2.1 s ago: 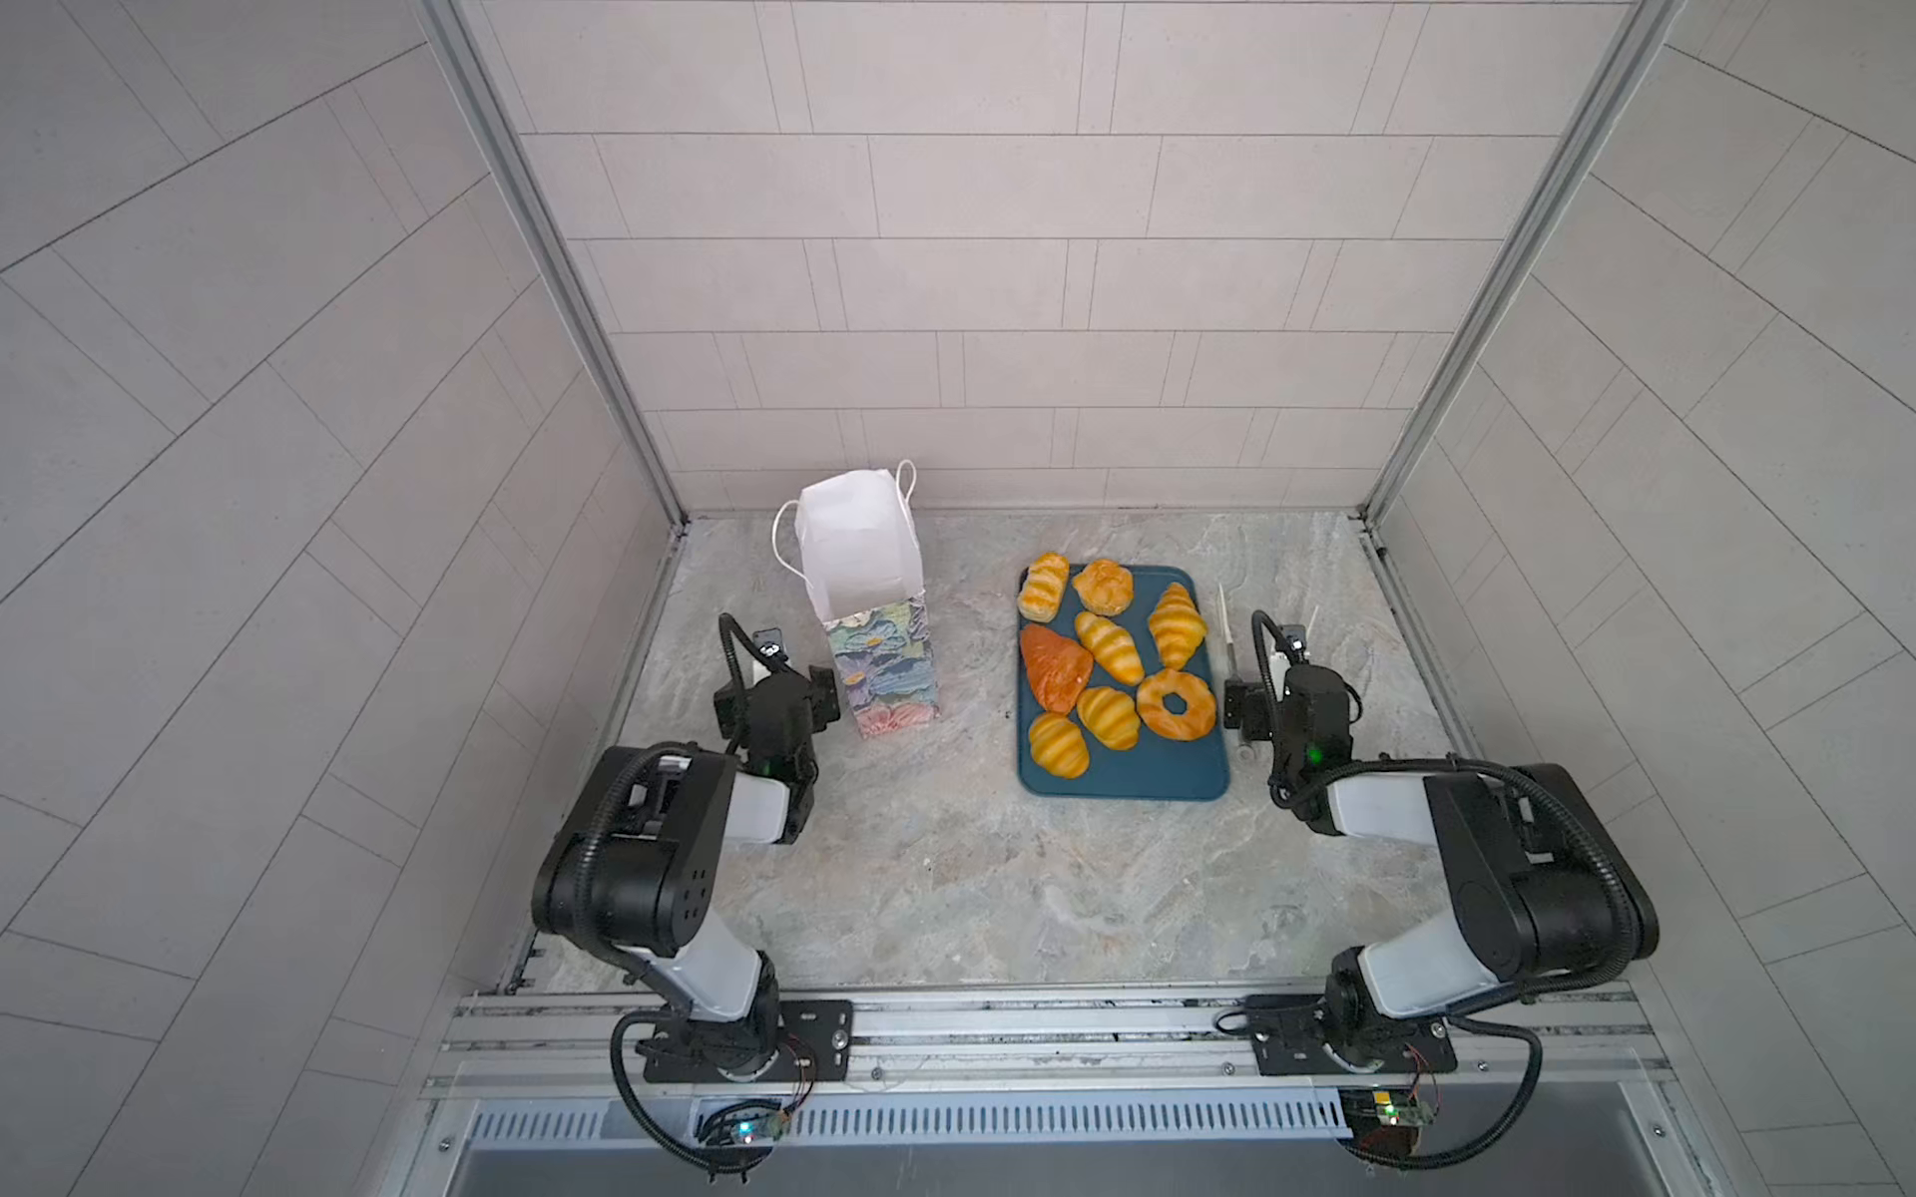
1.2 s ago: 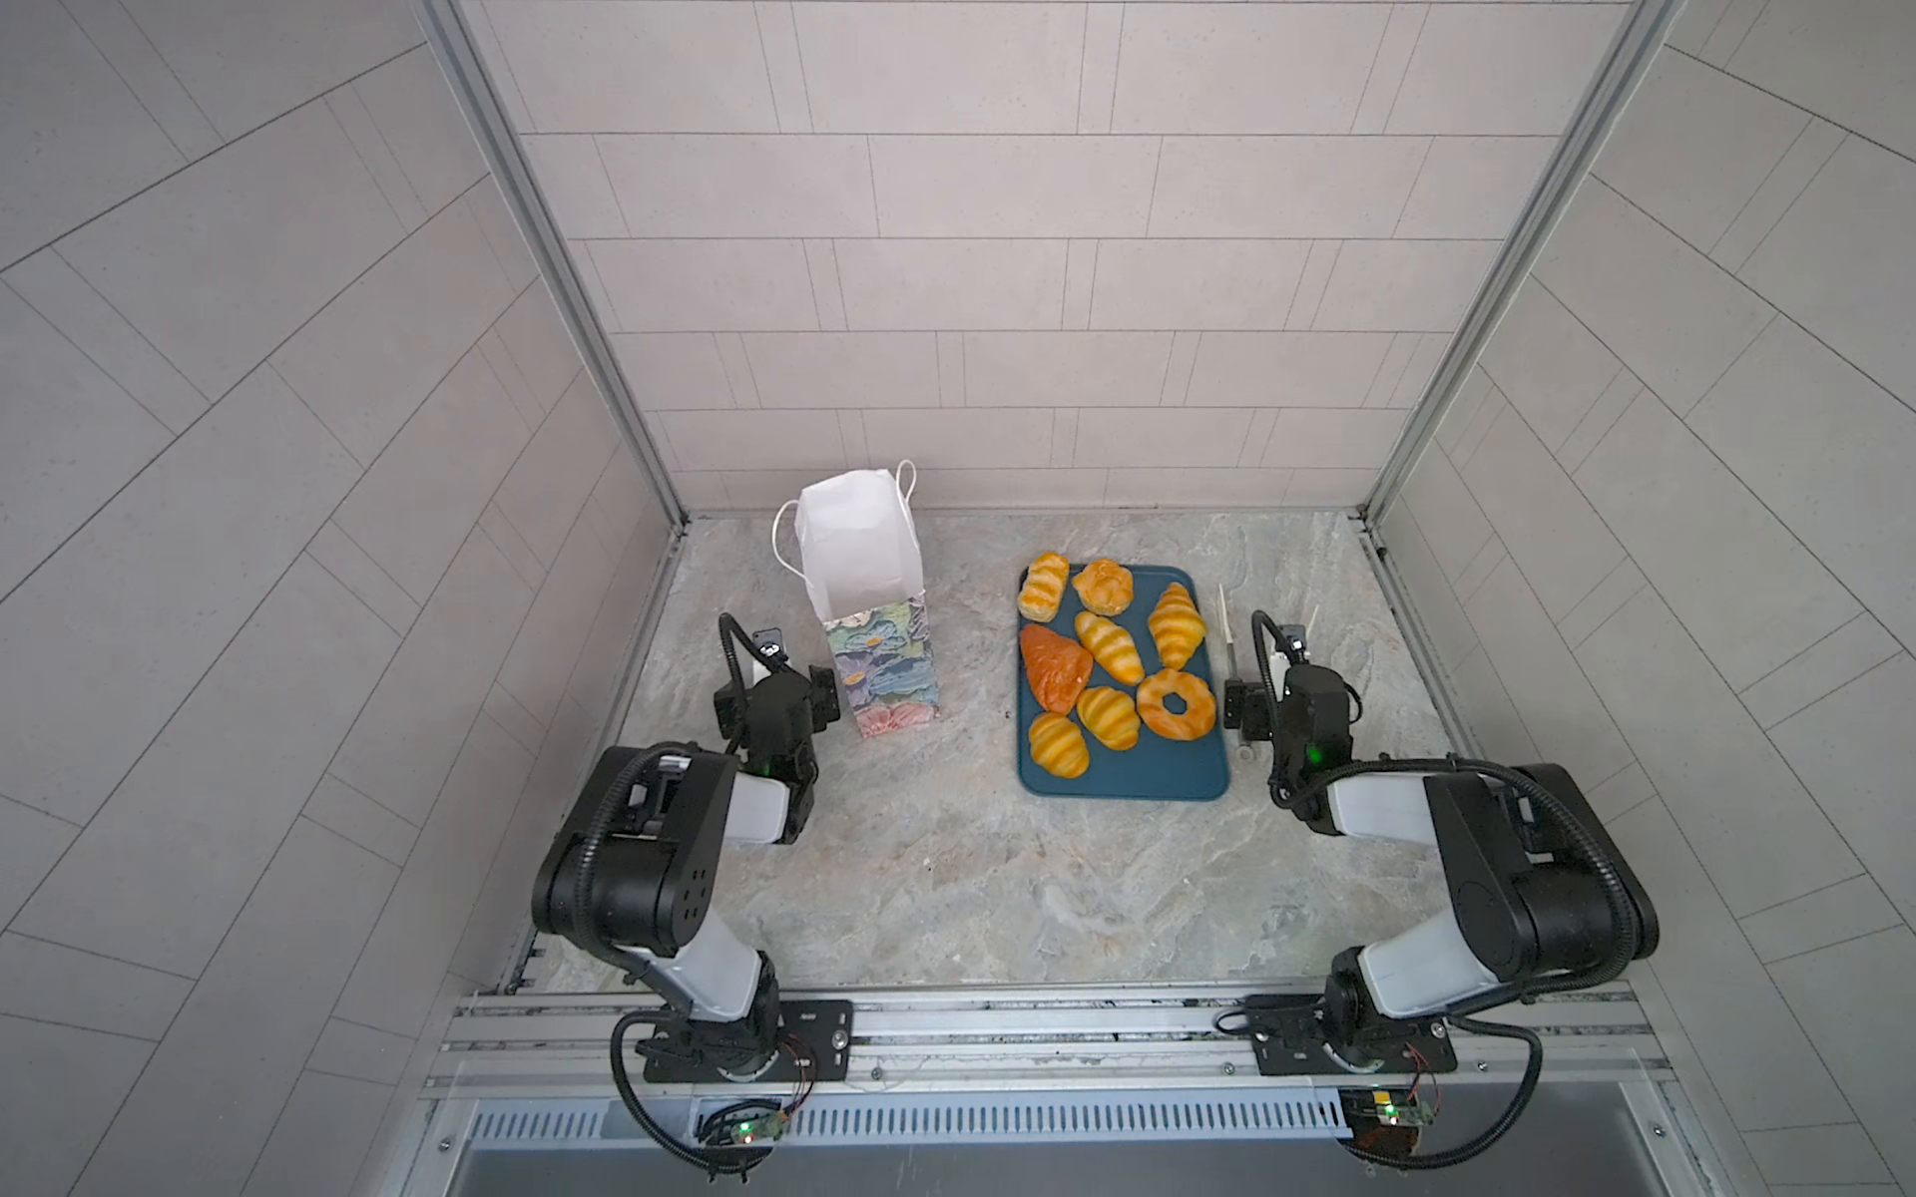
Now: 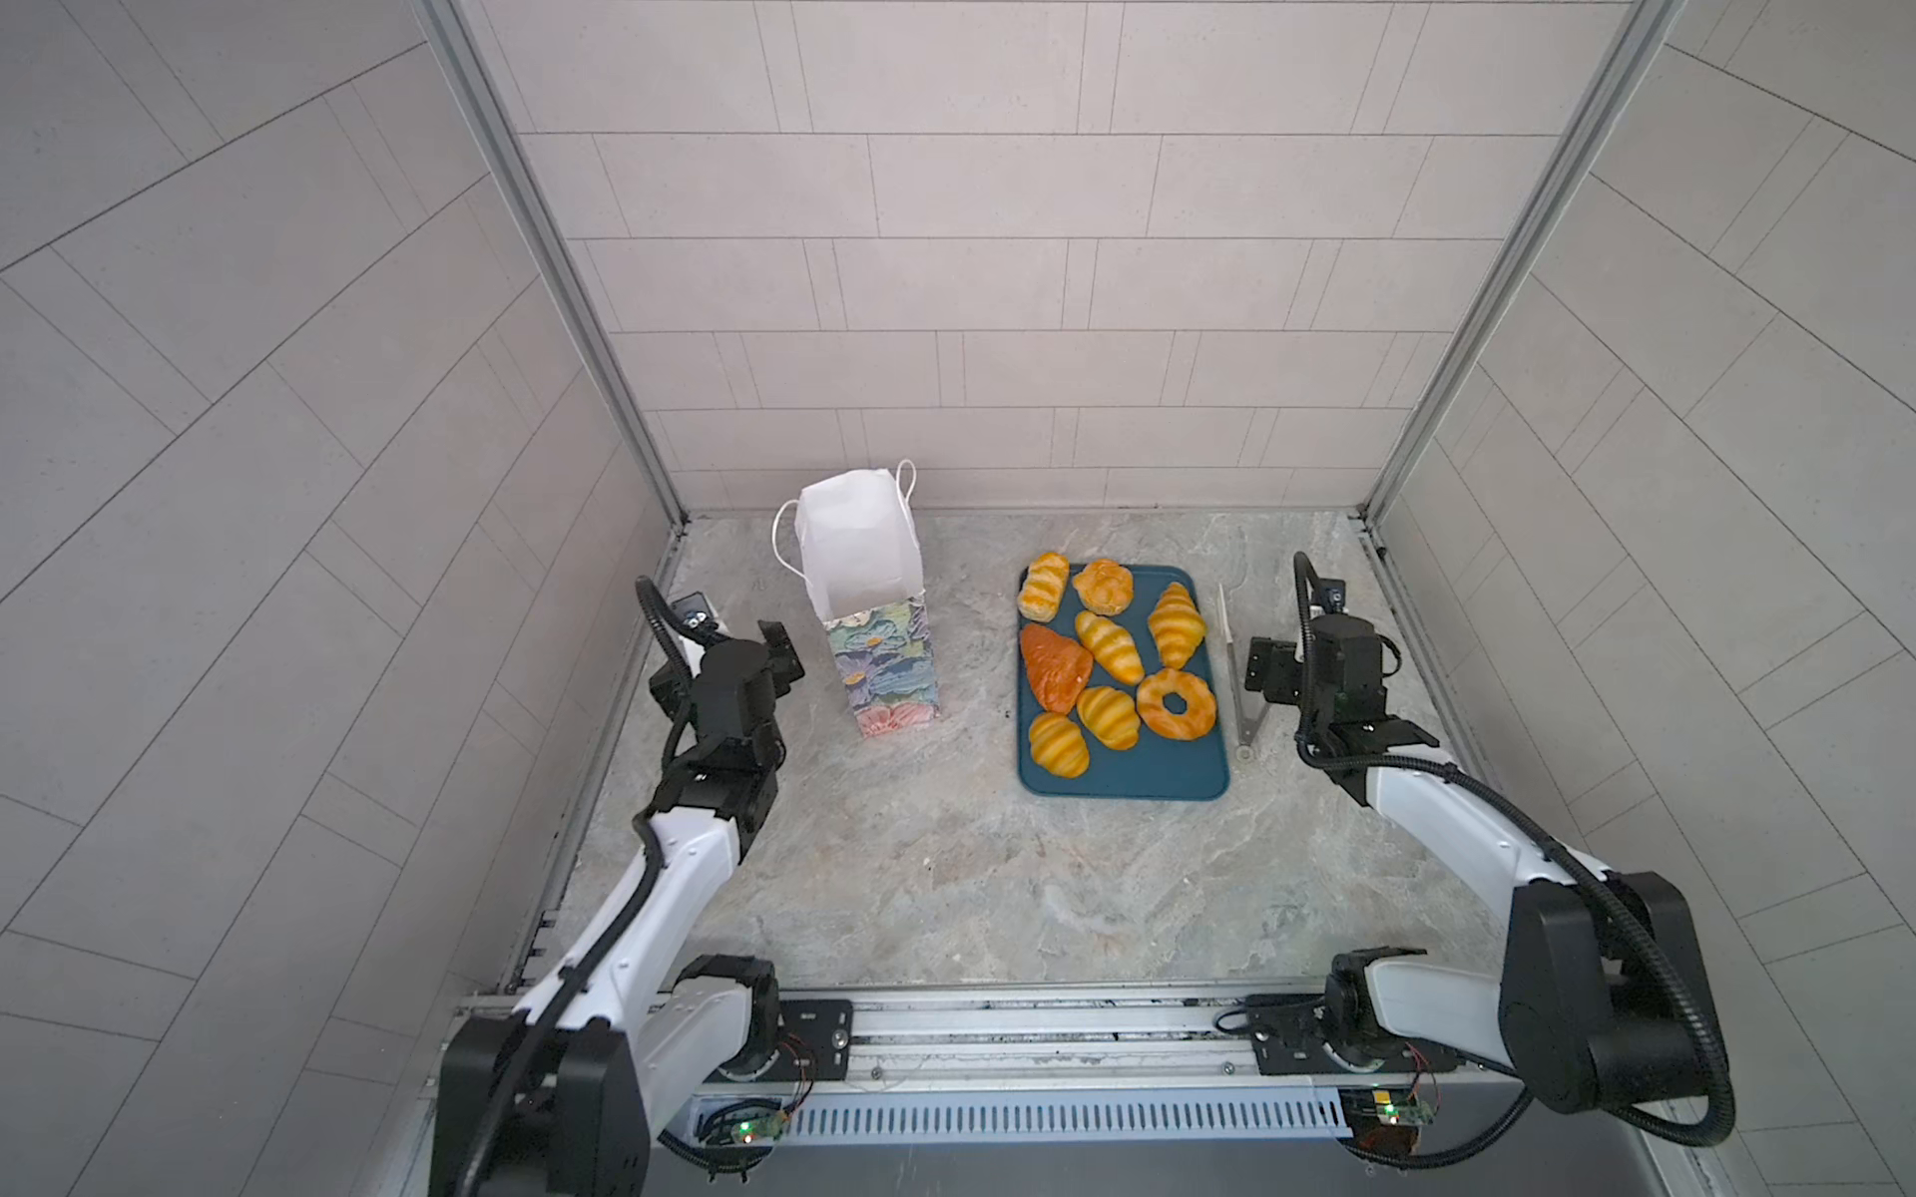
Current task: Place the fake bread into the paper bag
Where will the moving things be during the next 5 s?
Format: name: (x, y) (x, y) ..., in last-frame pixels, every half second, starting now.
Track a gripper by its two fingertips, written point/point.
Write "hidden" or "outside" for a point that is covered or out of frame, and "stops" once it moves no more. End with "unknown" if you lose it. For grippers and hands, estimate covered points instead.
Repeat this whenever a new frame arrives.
patterned paper bag: (871, 598) (871, 598) (871, 598) (871, 598) (872, 598) (880, 597) (907, 588) stops
left gripper: (689, 646)/(772, 622) (677, 601)/(763, 578) (763, 569)/(820, 560) (790, 560)/(832, 560) (808, 556)/(836, 556) (825, 552)/(842, 552) (847, 546)/(862, 546) (853, 543)/(872, 543) (829, 552)/(874, 548) (825, 563)/(883, 557) (853, 568)/(911, 562)
right gripper: (1257, 652)/(1305, 646) (1263, 676)/(1311, 667) (1269, 673)/(1317, 664) (1272, 673)/(1317, 664) (1274, 675)/(1318, 666) (1282, 680)/(1323, 671) (1285, 683)/(1323, 675) (1285, 688)/(1321, 679) (1272, 685)/(1305, 679) (1264, 680)/(1291, 678) (1266, 667)/(1289, 666)

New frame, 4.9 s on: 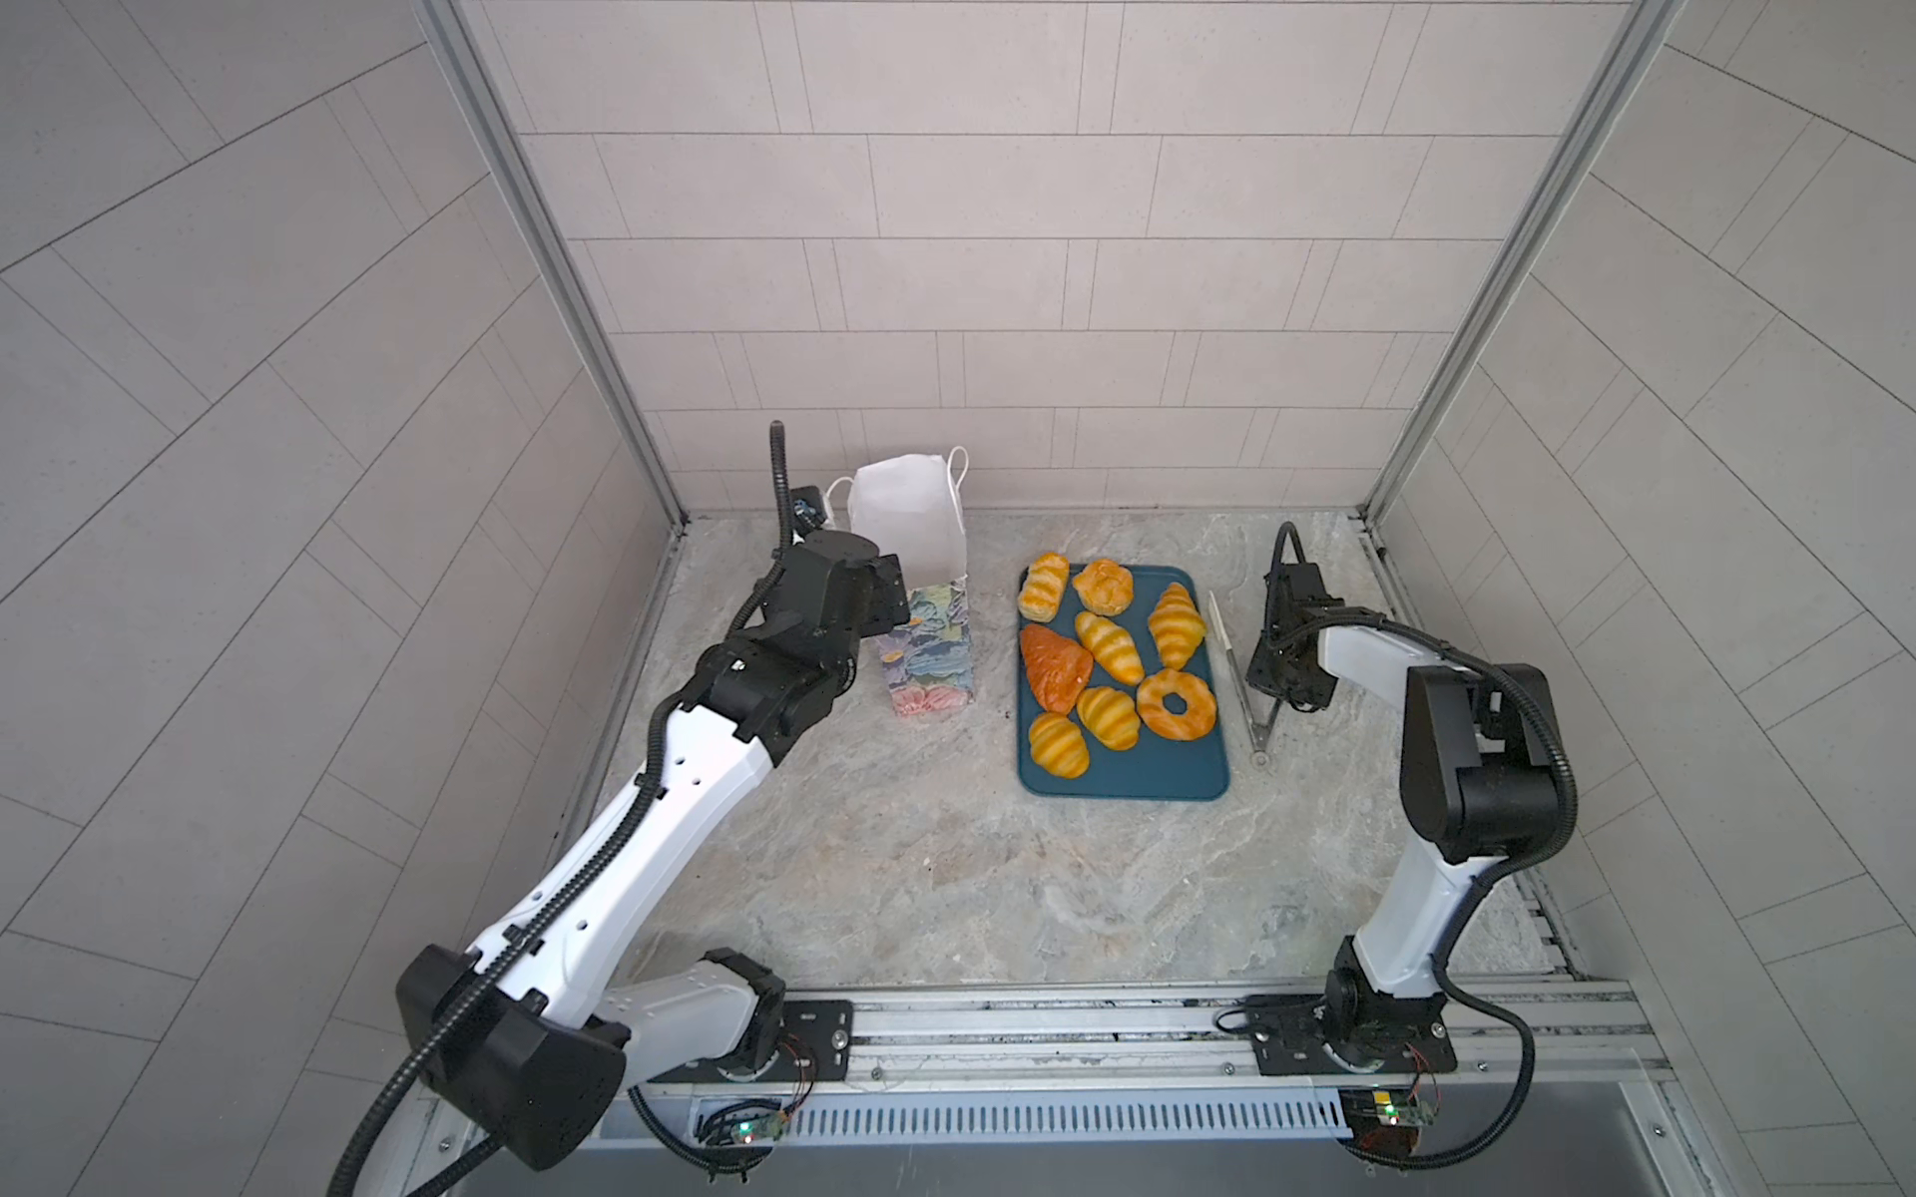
white-tipped tongs: (1254, 667) (1278, 616) (1257, 557) (1222, 512) (1196, 500) (1188, 494) (1186, 488) (1184, 484) (1178, 479) stops
left gripper: (835, 572)/(895, 566) (922, 554)/(976, 548) (1132, 551)/(1153, 515) (1181, 538)/(1192, 519) (1197, 511)/(1203, 499) (1192, 503)/(1198, 494) (1194, 497)/(1201, 488) (1199, 490)/(1205, 483) (1195, 477)/(1201, 468) (1199, 473)/(1205, 464) (1197, 461)/(1203, 452)
right gripper: (1260, 676)/(1284, 676) (1287, 631)/(1305, 625) (1269, 581)/(1284, 572) (1230, 547)/(1239, 537) (1203, 539)/(1208, 528) (1197, 535)/(1200, 524) (1197, 533)/(1197, 518) (1208, 536)/(1209, 520) (1216, 527)/(1216, 515) (1203, 515)/(1203, 503) (1183, 514)/(1183, 500)

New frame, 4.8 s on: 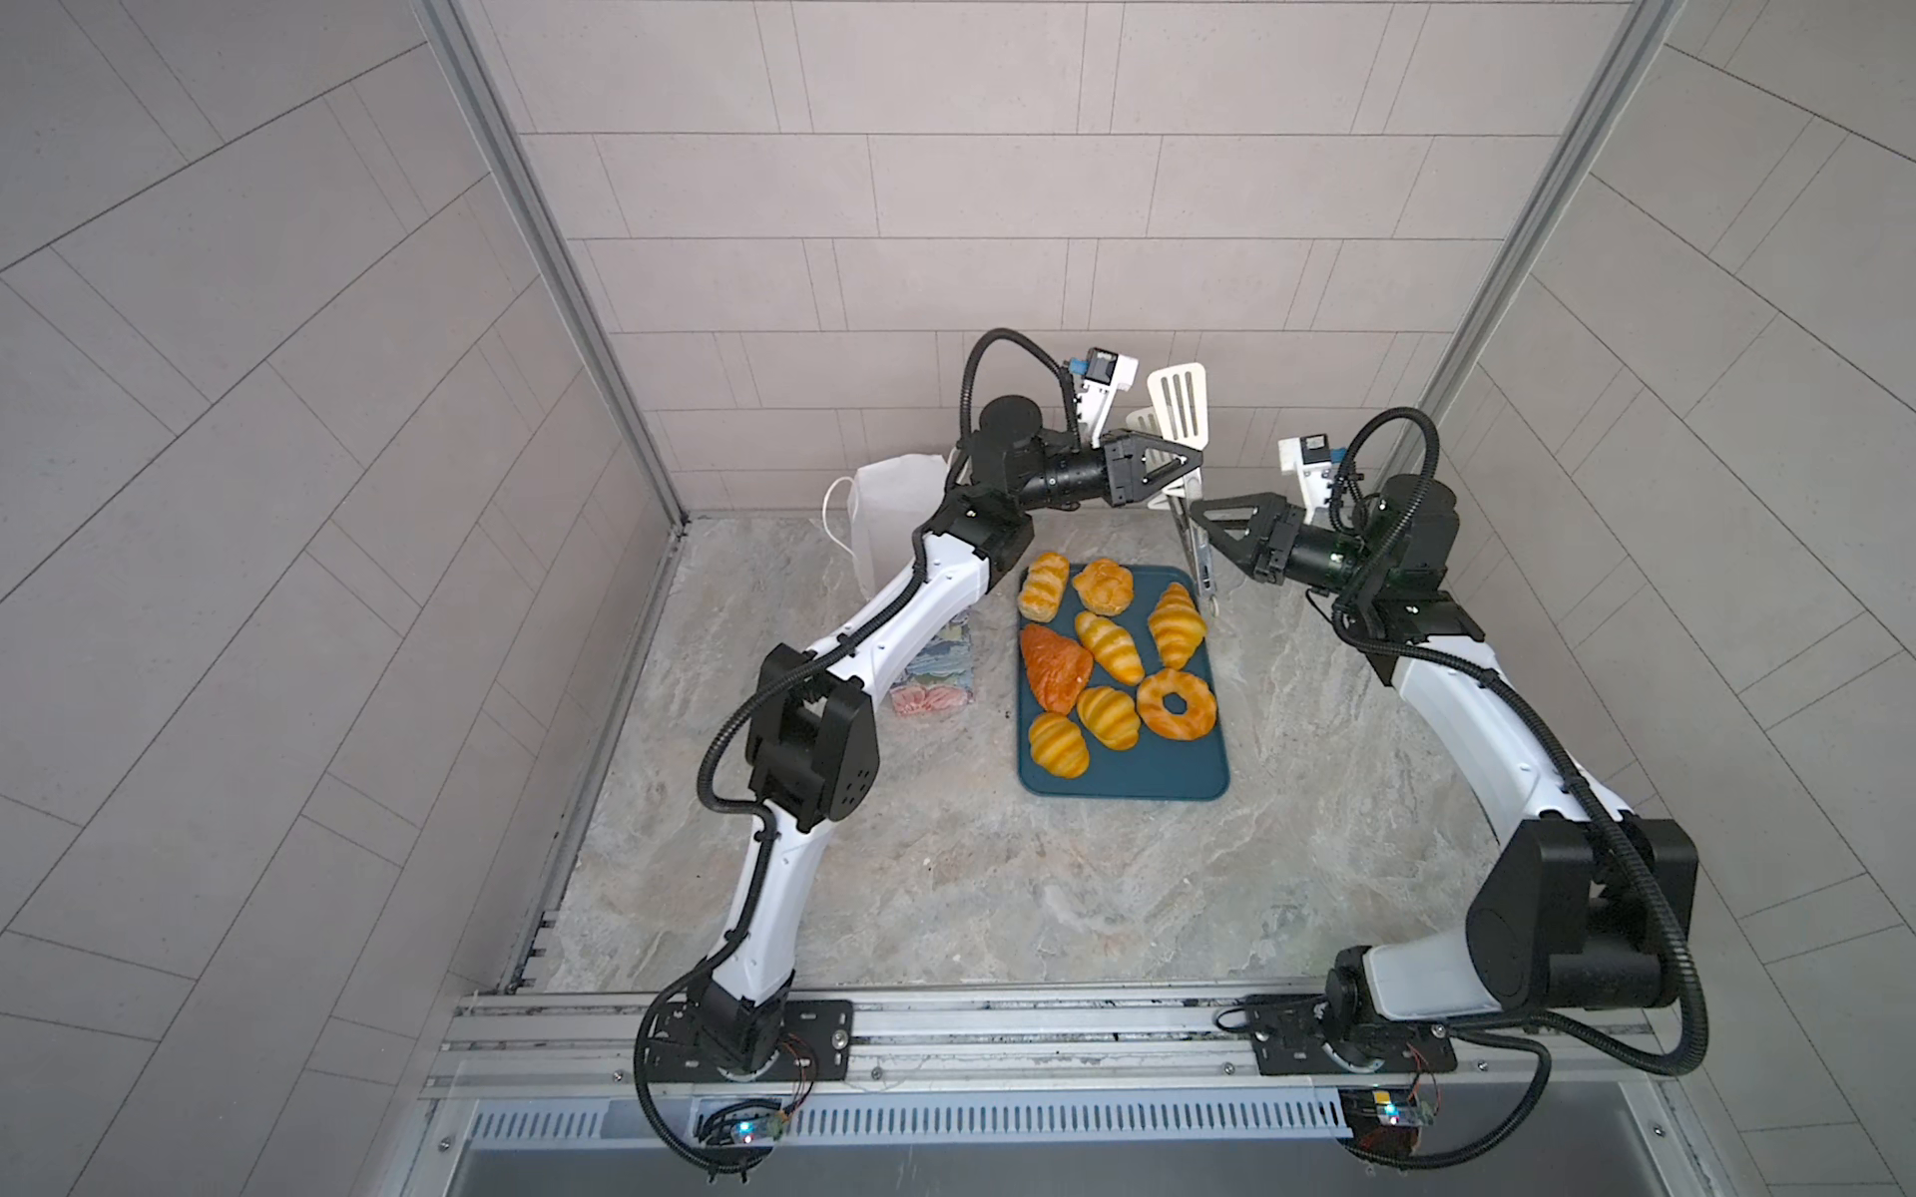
white-tipped tongs: (1177, 467) (1177, 461) (1178, 458) (1182, 460) (1196, 485) (1224, 497) (1230, 493) (1224, 493) (1220, 495) (1221, 503) (1238, 531)
left gripper: (1197, 464)/(1203, 455) (1197, 458)/(1203, 449) (1196, 455)/(1202, 446) (1194, 456)/(1200, 446) (1190, 471)/(1193, 459) (1162, 467)/(1167, 458) (1194, 498)/(1200, 489) (1205, 506)/(1211, 497) (1208, 503)/(1214, 494) (1208, 507)/(1214, 497) (1187, 514)/(1193, 502)
right gripper: (1188, 515)/(1188, 503) (1174, 512)/(1174, 497) (1167, 503)/(1169, 487) (1163, 500)/(1166, 482) (1174, 515)/(1177, 501) (1201, 527)/(1203, 515) (1209, 522)/(1212, 511) (1203, 521)/(1206, 509) (1199, 522)/(1202, 510) (1201, 531)/(1203, 519) (1217, 559)/(1222, 547)

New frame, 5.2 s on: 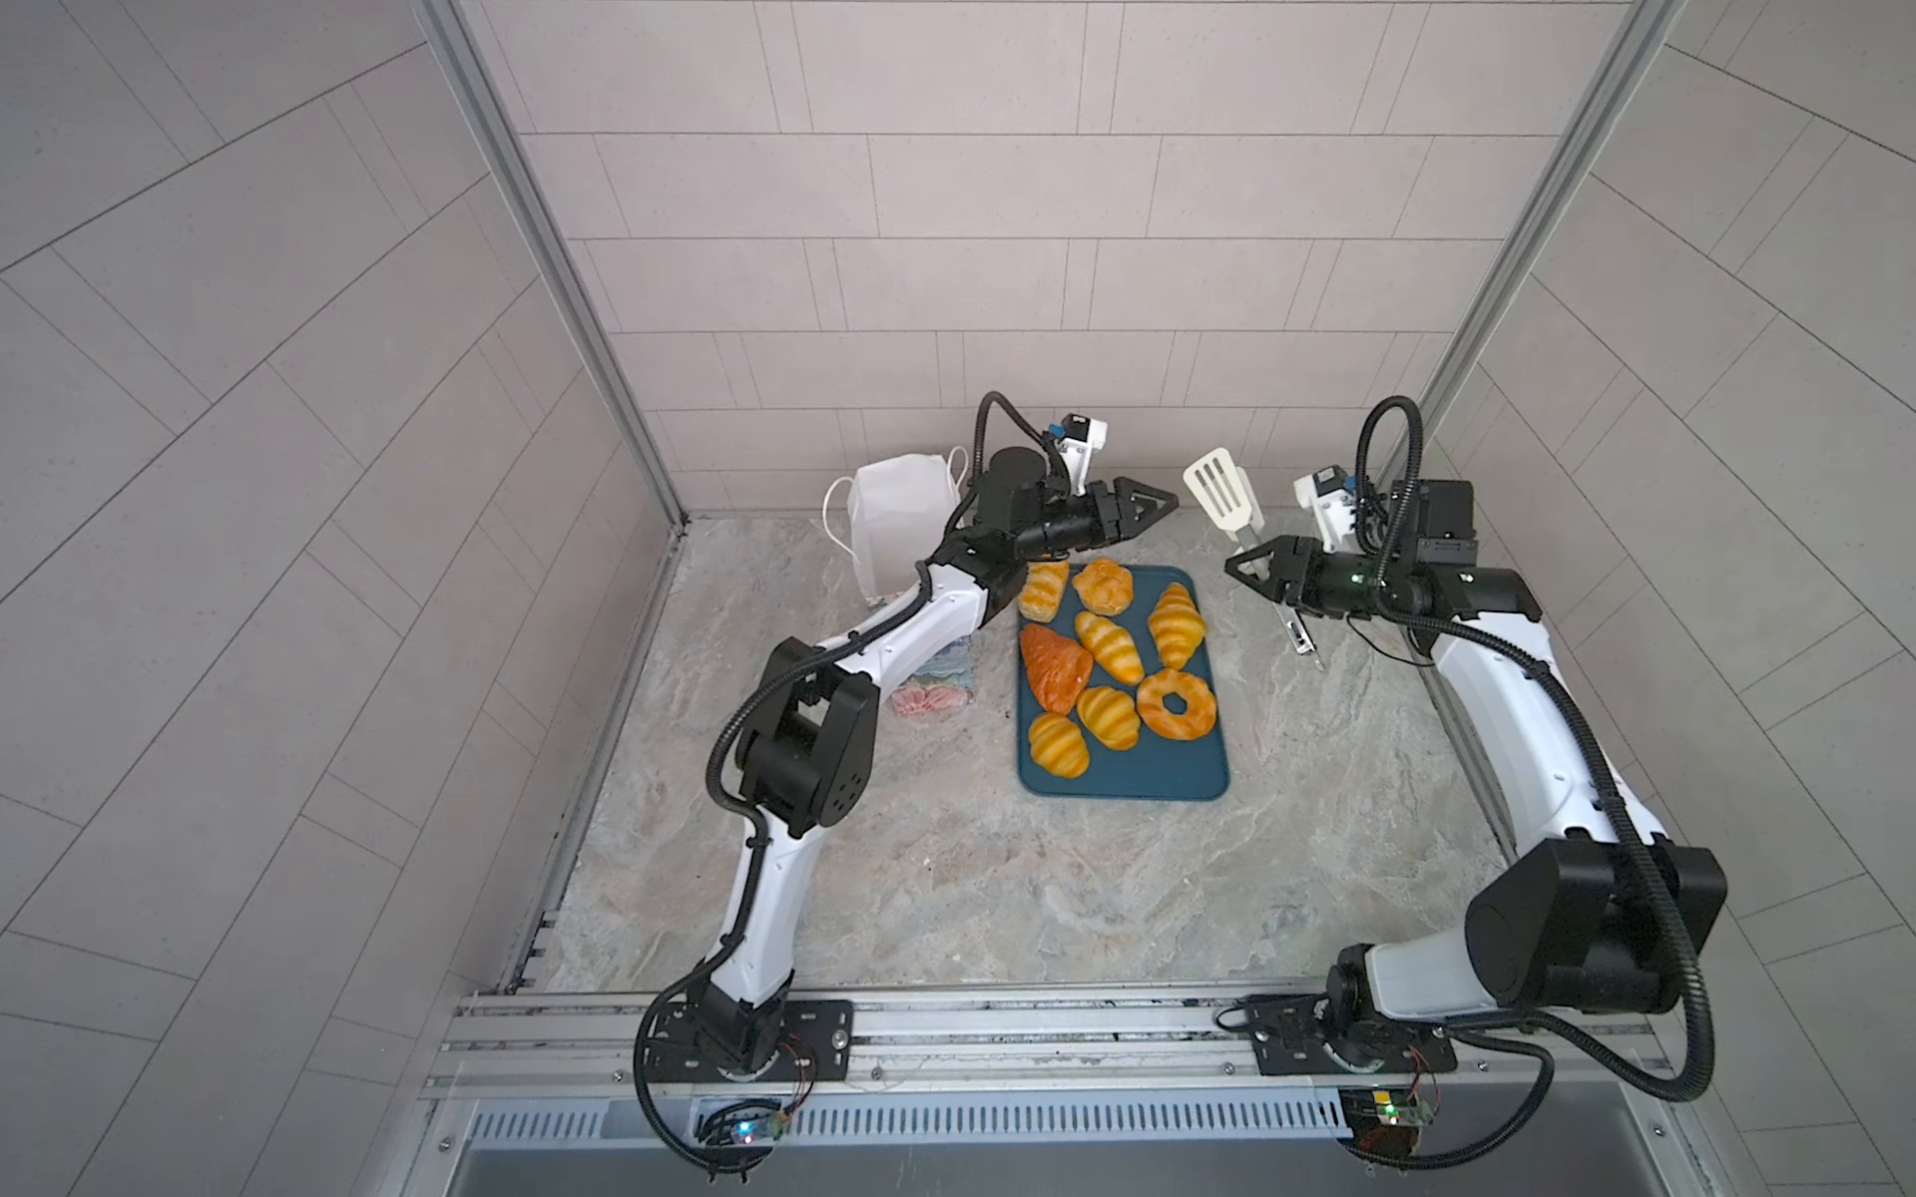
white-tipped tongs: (1245, 542) (1275, 581) (1249, 612) (1235, 647) (1217, 698) (1208, 722) stops
left gripper: (1174, 509)/(1179, 497) (1153, 533)/(1161, 518) (1129, 551)/(1143, 530) (1109, 551)/(1128, 523) (1040, 564)/(1055, 521) (953, 596)/(960, 542) (917, 624)/(919, 569) (912, 632)/(912, 575) stops
right gripper: (1225, 569)/(1230, 557) (1248, 613)/(1260, 596) (1233, 648)/(1250, 626) (1218, 680)/(1240, 657) (1199, 721)/(1221, 697) (1186, 743)/(1207, 719) stops

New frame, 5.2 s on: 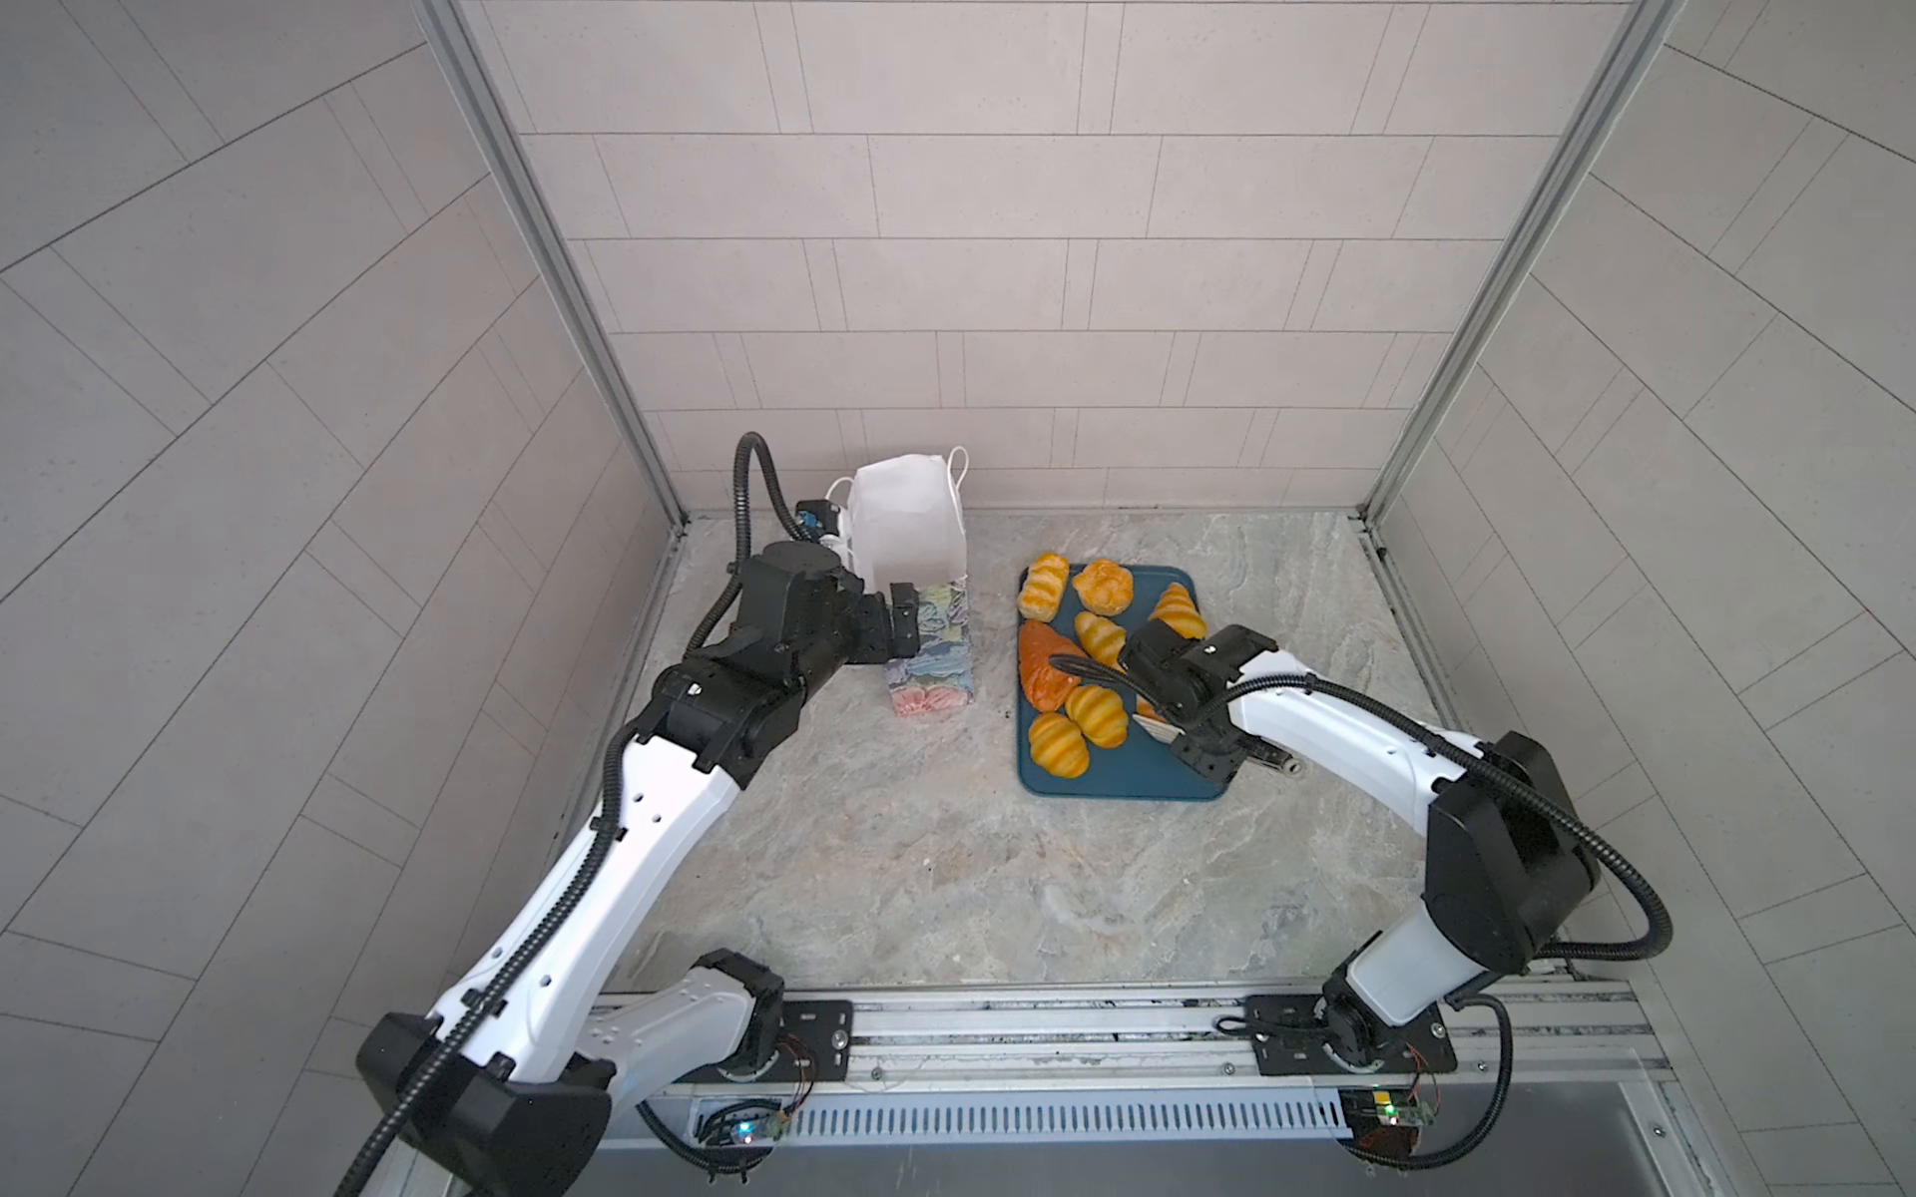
white-tipped tongs: (1207, 724) (1203, 725) (1203, 727) (1196, 717) (1177, 692) (1158, 667) (1115, 637) (1036, 598) (989, 575) (979, 564) (983, 560)
ring-shaped bread: (1170, 697) (1165, 697) (1160, 697) (1149, 684) (1125, 650) (1101, 616) (1047, 577) (949, 530) (906, 521) (901, 524) hidden
left gripper: (910, 643)/(910, 590) (909, 646)/(909, 590) (905, 646)/(905, 590) (896, 646)/(894, 589) (883, 645)/(876, 588) (870, 644)/(858, 587) stops
right gripper: (1188, 745)/(1207, 721) (1186, 745)/(1202, 724) (1186, 744)/(1201, 727) (1181, 734)/(1196, 719) (1170, 714)/(1185, 698) (1159, 694)/(1174, 677) (1120, 666)/(1135, 648) (1039, 625)/(1054, 607) (986, 602)/(1000, 584) (976, 593)/(992, 573) (979, 596)/(1001, 569)

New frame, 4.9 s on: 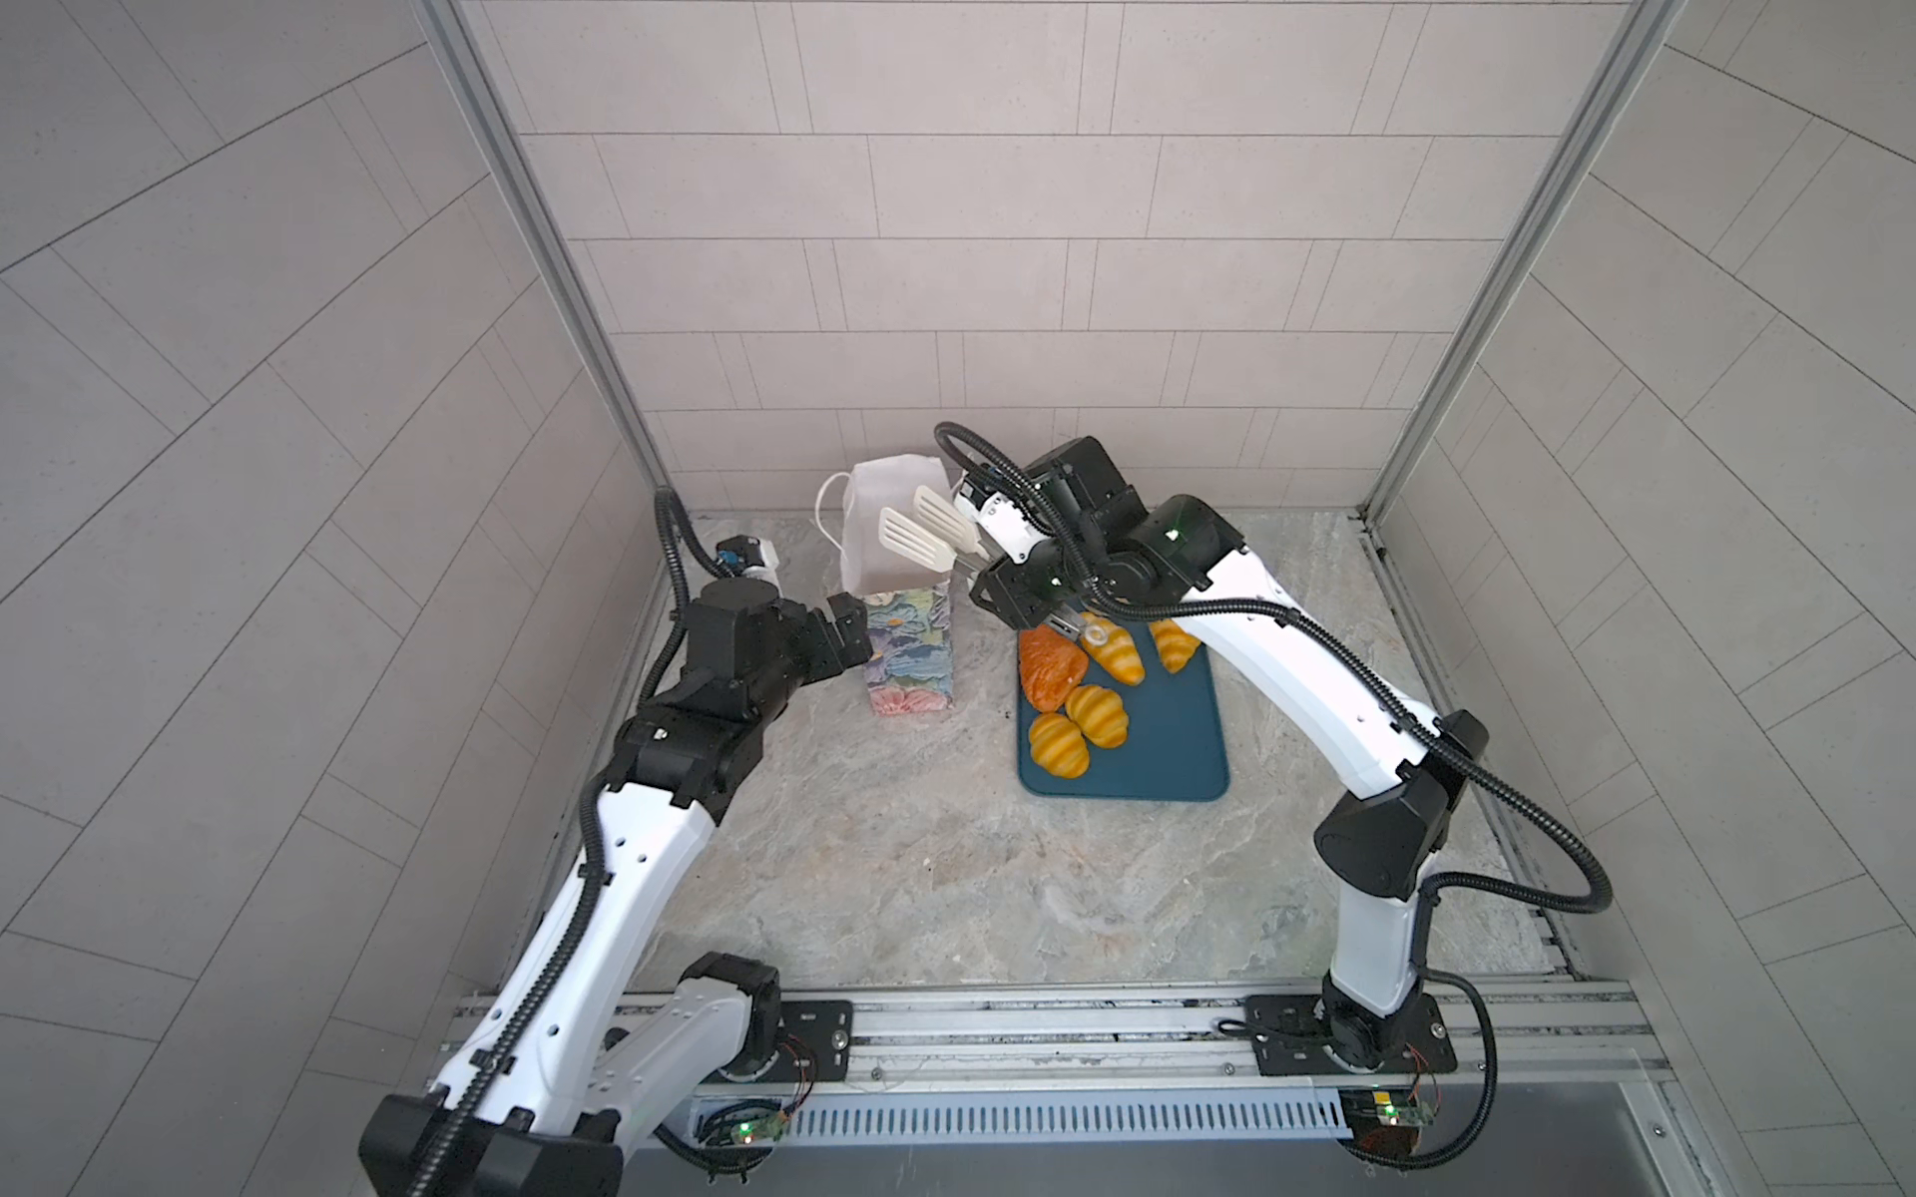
white-tipped tongs: (979, 560) (1030, 572) (1113, 626) (1163, 710) (1153, 742) (1150, 743) (1147, 744) (1144, 745) (1161, 744) (1171, 735) (1135, 694)
striped yellow bun: (1096, 715) (1096, 715) (1096, 715) (1096, 715) (1096, 715) (1096, 713) (1096, 711) (1096, 709) (1105, 700) (1108, 684) (1072, 640)
right gripper: (976, 596)/(997, 569) (1024, 609)/(1050, 579) (1105, 660)/(1131, 629) (1149, 731)/(1172, 704) (1144, 760)/(1165, 736) (1141, 758)/(1160, 737) (1138, 756)/(1155, 738) (1135, 754)/(1150, 739) (1152, 753)/(1167, 738) (1163, 746)/(1178, 731) (1138, 715)/(1153, 700)

